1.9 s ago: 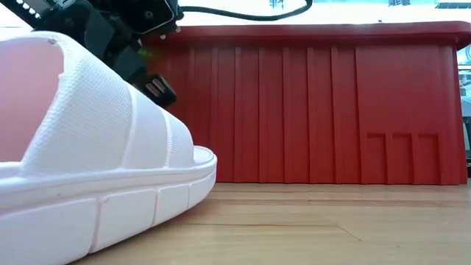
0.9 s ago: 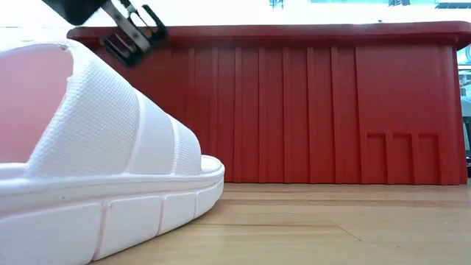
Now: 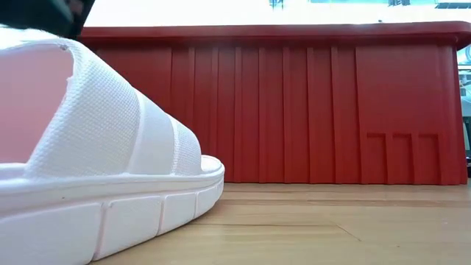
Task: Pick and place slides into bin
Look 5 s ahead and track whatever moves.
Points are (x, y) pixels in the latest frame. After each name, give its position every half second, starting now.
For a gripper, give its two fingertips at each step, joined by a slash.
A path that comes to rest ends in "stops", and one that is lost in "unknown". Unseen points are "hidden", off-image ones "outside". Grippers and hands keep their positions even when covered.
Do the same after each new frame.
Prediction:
pink slide sandal: (90, 156) (91, 157) (107, 165) (132, 165) (173, 80) (204, 23) (227, 19) (246, 15) (175, 158) (162, 182) (162, 183)
left gripper: (72, 37)/(55, 35) (79, 71)/(50, 89) (100, 82)/(78, 106) (127, 91)/(124, 113) outside outside outside outside outside outside outside

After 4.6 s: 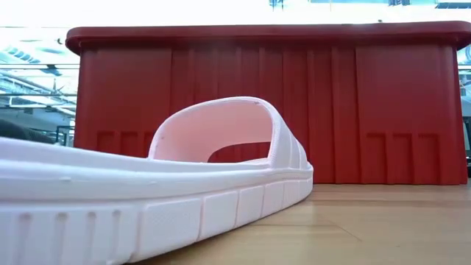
pink slide sandal: (162, 183) (162, 183) (162, 183) (162, 183) (161, 183) (197, 169) (288, 136) (379, 103) (368, 90) (331, 50) hidden
right gripper: outside outside outside (300, 15)/(294, 3) (252, 76)/(264, 60) (240, 113)/(259, 93) (282, 111)/(289, 92) (324, 109)/(320, 90) (320, 96)/(317, 79) (309, 33)/(306, 16) outside

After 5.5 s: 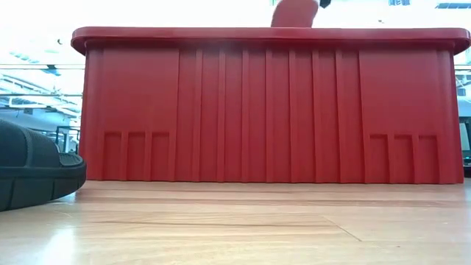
pink slide sandal: (296, 13) (303, 43) hidden hidden hidden hidden hidden hidden hidden hidden hidden
right gripper: (303, 13)/(306, 4) (309, 42)/(307, 28) (319, 61)/(316, 49) (324, 76)/(318, 65) (320, 88)/(313, 77) (320, 88)/(313, 77) (321, 92)/(310, 79) (324, 99)/(305, 81) (324, 99)/(305, 81) (323, 97)/(304, 78) (321, 75)/(305, 55)

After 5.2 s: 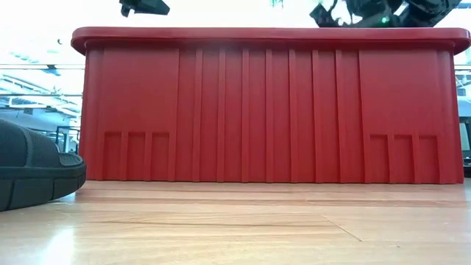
right gripper: (320, 63)/(305, 40) (310, 29)/(279, 6) (311, 16)/(303, 2) (400, 14)/(385, 3) (449, 15)/(430, 4) (457, 13)/(442, 4) outside outside outside outside outside

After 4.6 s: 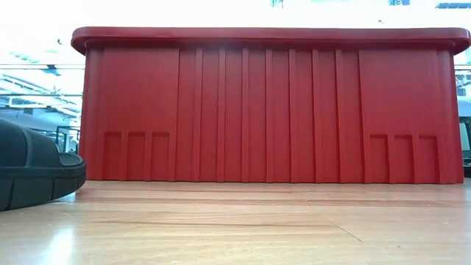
black slide sandal: (27, 168) (27, 168) (27, 168) (27, 168) (27, 168) (27, 168) (27, 168) (30, 167) (31, 166) (32, 145) (63, 56)

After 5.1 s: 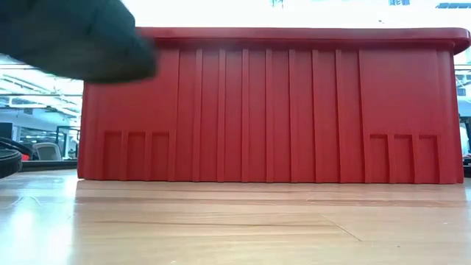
black slide sandal: (70, 35) (177, 1) (210, 4) hidden hidden hidden hidden (262, 0) (262, 1) (272, 3) (260, 1)

